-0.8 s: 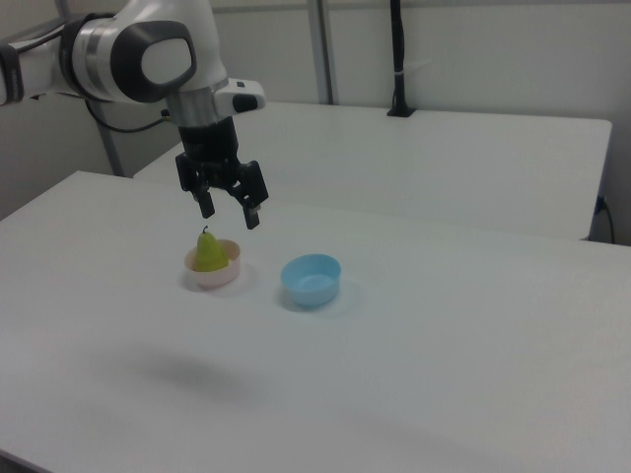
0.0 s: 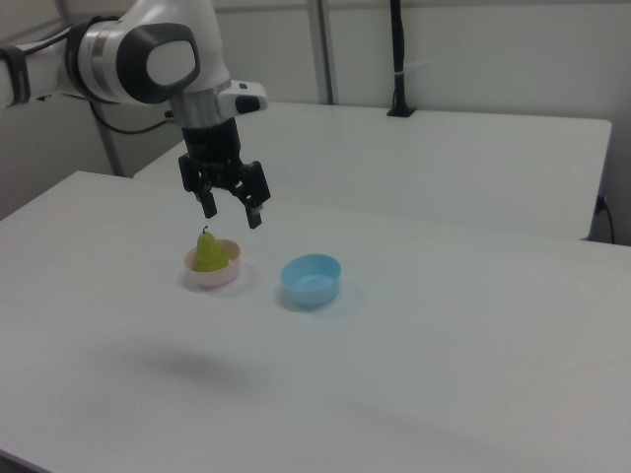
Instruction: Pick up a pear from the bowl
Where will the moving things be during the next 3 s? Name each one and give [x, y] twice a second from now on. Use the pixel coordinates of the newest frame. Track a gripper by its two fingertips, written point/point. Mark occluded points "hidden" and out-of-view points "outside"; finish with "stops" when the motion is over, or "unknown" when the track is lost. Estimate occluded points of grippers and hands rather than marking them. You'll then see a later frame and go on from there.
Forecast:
green pear: [210, 253] [210, 253] [209, 254] [208, 254] [213, 268] [222, 292] [230, 316]
gripper: [255, 226]/[215, 217] [238, 222]/[200, 218] [227, 251]/[192, 250] [228, 262]/[193, 263] [227, 246]/[198, 246] [237, 247]/[203, 243] [250, 326]/[213, 321]

